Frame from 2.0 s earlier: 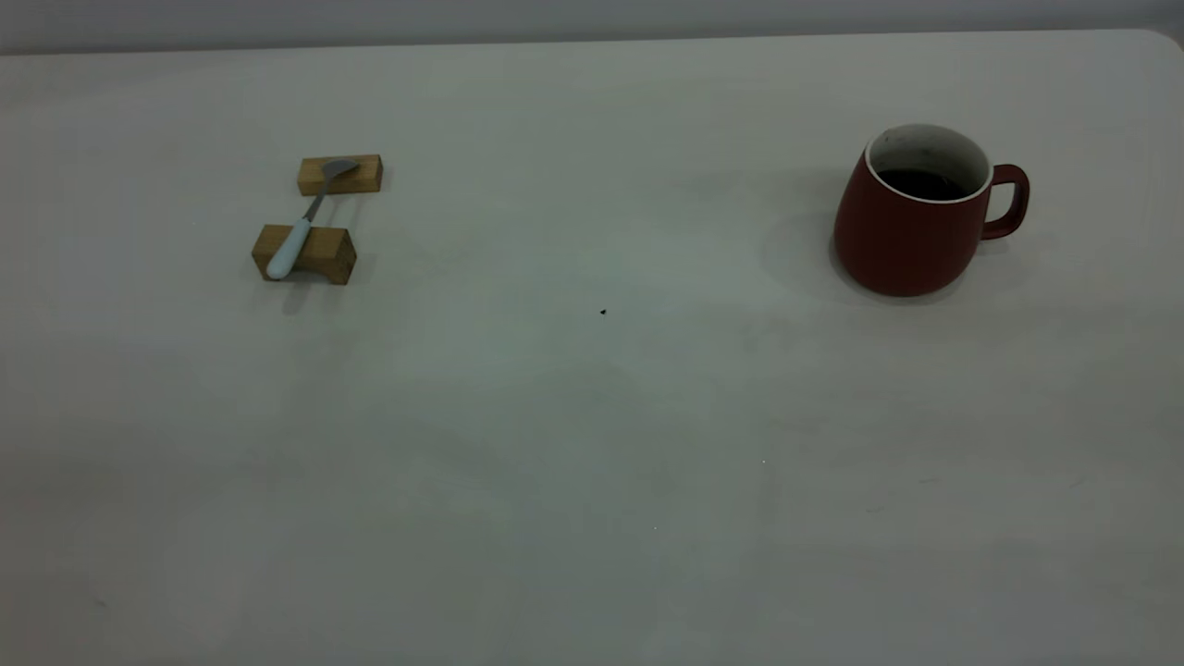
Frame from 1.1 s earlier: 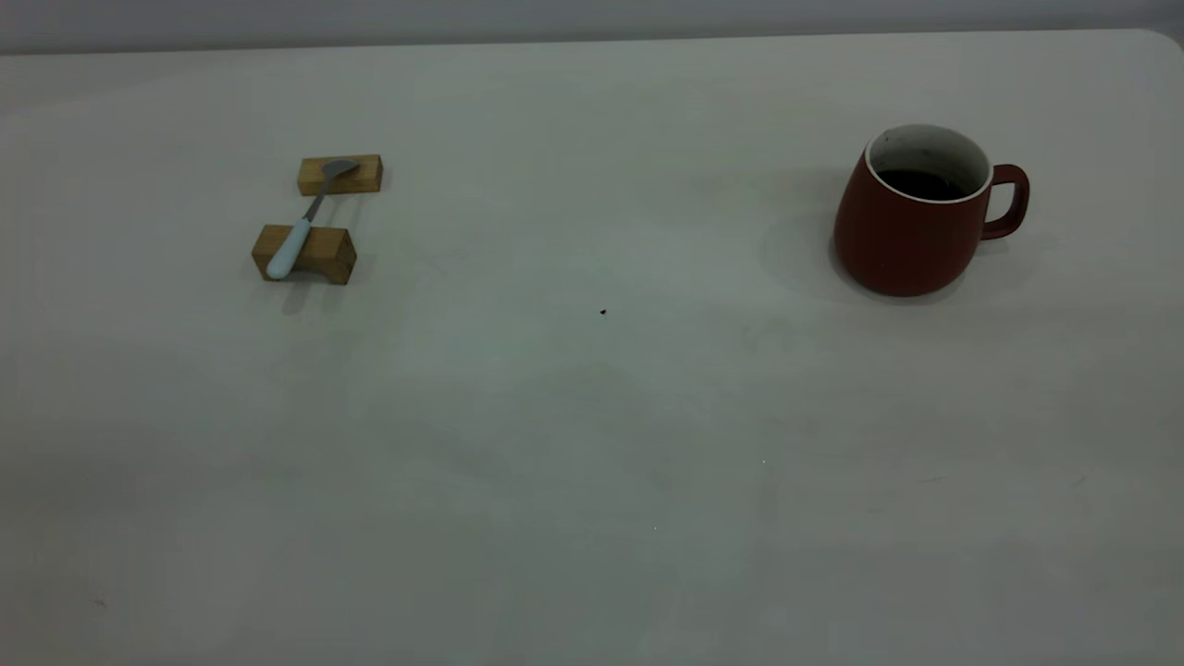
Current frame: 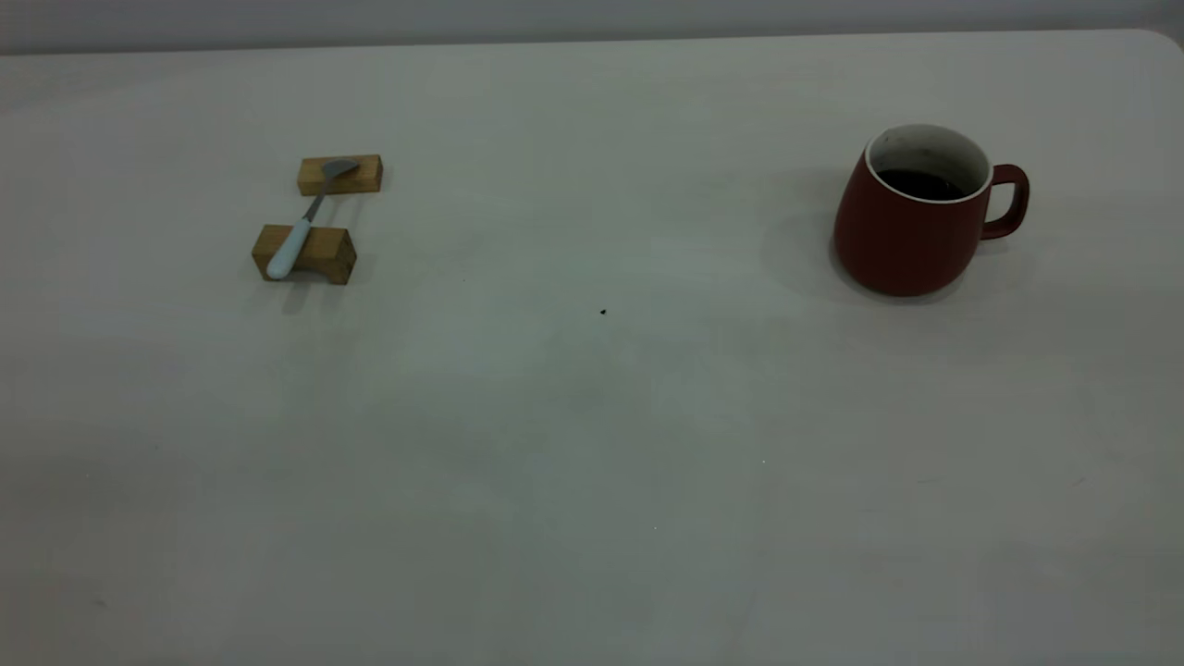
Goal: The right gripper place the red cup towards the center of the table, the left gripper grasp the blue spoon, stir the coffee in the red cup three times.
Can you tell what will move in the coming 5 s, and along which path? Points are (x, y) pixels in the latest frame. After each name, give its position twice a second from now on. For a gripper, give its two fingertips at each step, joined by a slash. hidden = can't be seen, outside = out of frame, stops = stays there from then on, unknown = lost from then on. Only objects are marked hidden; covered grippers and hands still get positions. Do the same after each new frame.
red cup: (923, 211) (923, 211) (923, 211) (923, 211) (923, 211) (923, 211) (921, 211) (888, 211) (854, 215) (814, 222) (771, 227)
robot's right gripper: outside outside outside (1127, 177)/(1141, 110) (1079, 182)/(1067, 113) (1028, 205)/(1009, 138) (1002, 215)/(982, 149) (970, 220)/(948, 153) (931, 226)/(909, 159) (885, 241)/(869, 181) (839, 246)/(828, 186)

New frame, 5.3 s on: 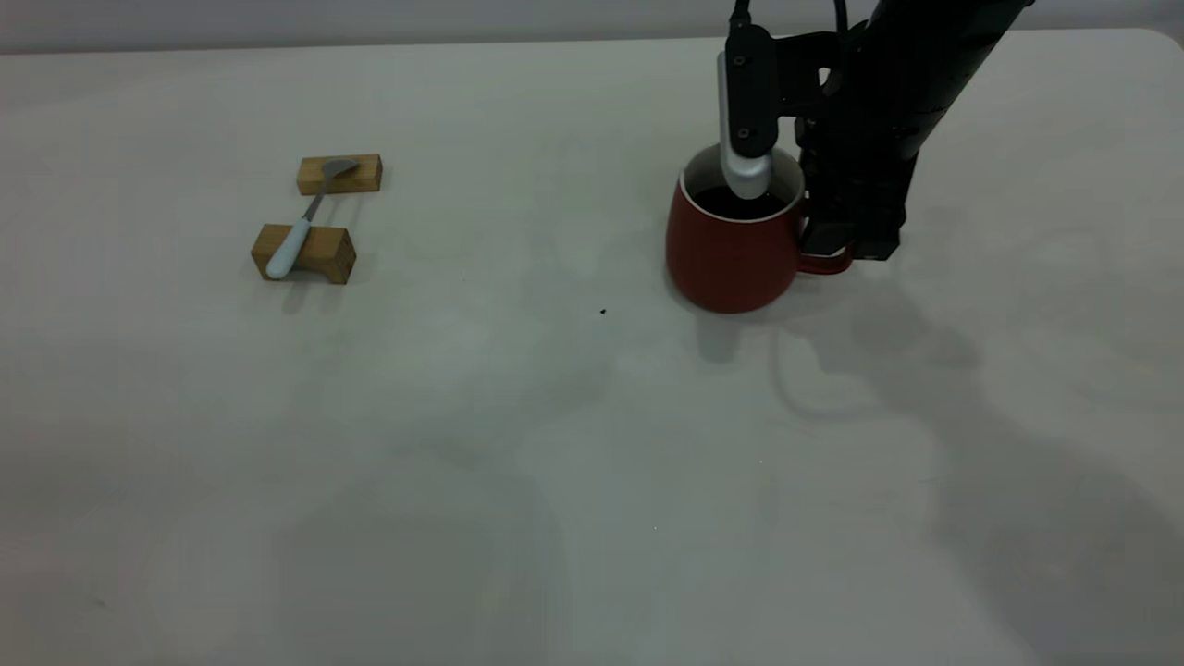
red cup: (747, 229) (701, 229) (655, 229) stops
robot's right gripper: (816, 247)/(808, 186) (765, 246)/(763, 184) (715, 245)/(720, 182) (708, 129)/(732, 76) outside outside outside outside outside outside outside

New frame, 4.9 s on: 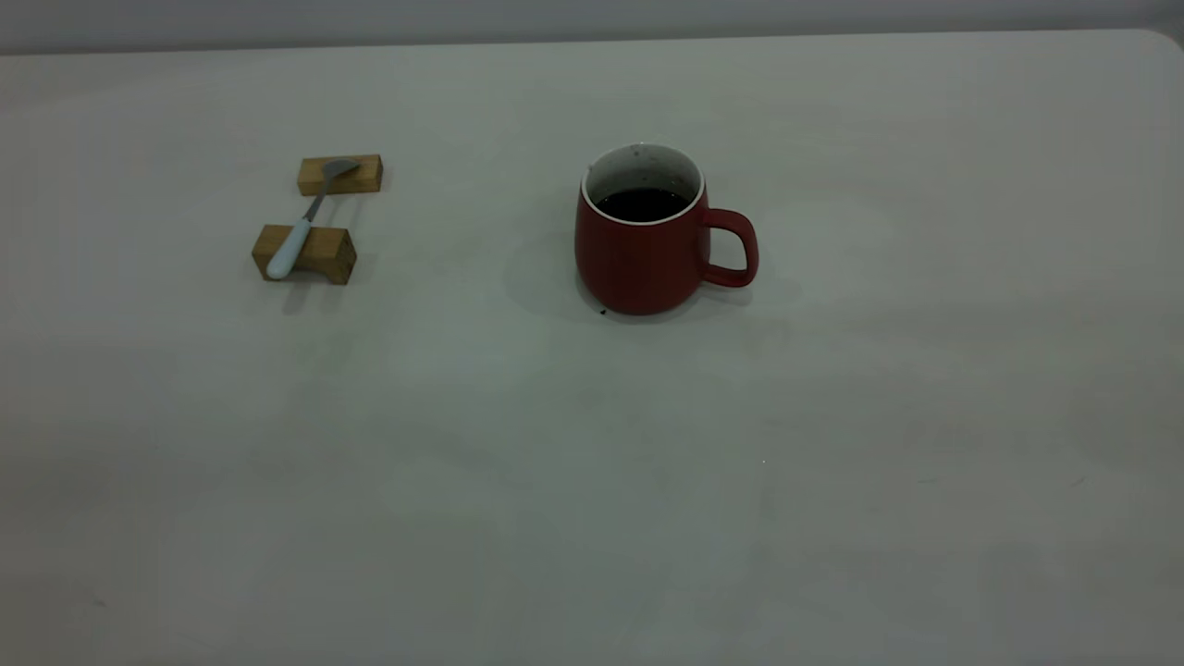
blue-handled spoon: (309, 220) (309, 220) (309, 220) (309, 220) (309, 220) (309, 219) (314, 190) (412, 81) (545, 48) (613, 97) (644, 131)
robot's left gripper: outside outside (6, 70)/(117, 56) (145, 196)/(236, 187) (224, 252)/(301, 248) (264, 278)/(322, 276) (287, 268)/(306, 267) (423, 62)/(441, 40) outside (662, 4)/outside (661, 61)/(661, 44)

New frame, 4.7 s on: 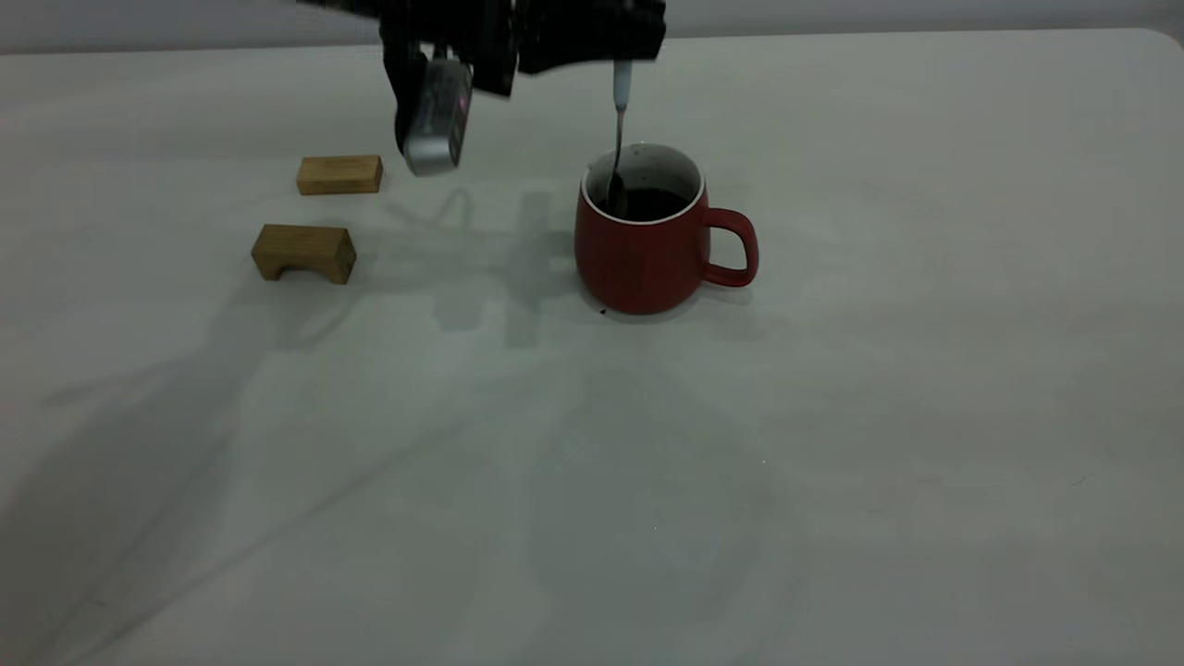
blue-handled spoon: (620, 122) (657, 137) (660, 157) (652, 171) (649, 192) (659, 160) (641, 173) (646, 159) (643, 155) (623, 178) (624, 178)
robot's left gripper: (660, 45)/(660, 30) (693, 43)/(691, 27) (700, 113)/(698, 100) (710, 83)/(708, 67) (696, 128)/(694, 116) (700, 91)/(699, 74) (700, 118)/(698, 108) (680, 94)/(680, 79) (706, 94)/(705, 85) (675, 110)/(674, 100) (674, 113)/(675, 97)

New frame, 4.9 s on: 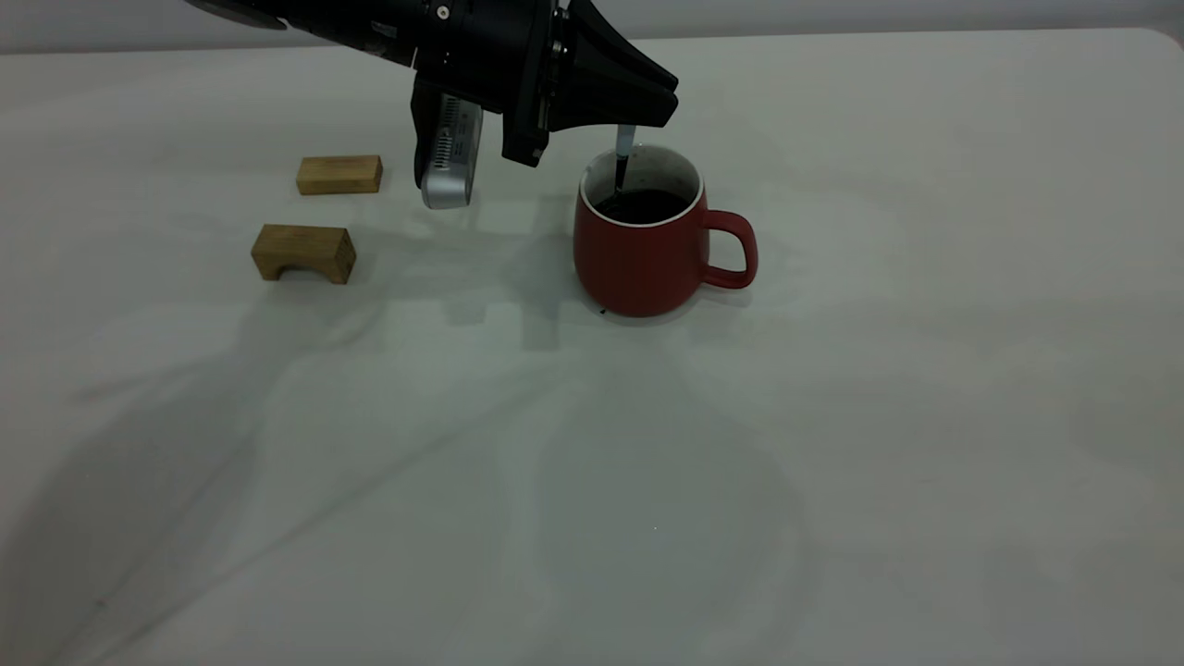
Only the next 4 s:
blue-handled spoon: (620, 176) (647, 191) (672, 205) stops
robot's left gripper: (672, 112)/(673, 99) (672, 142)/(679, 85) (487, 105)/(554, 41) outside outside outside outside outside outside

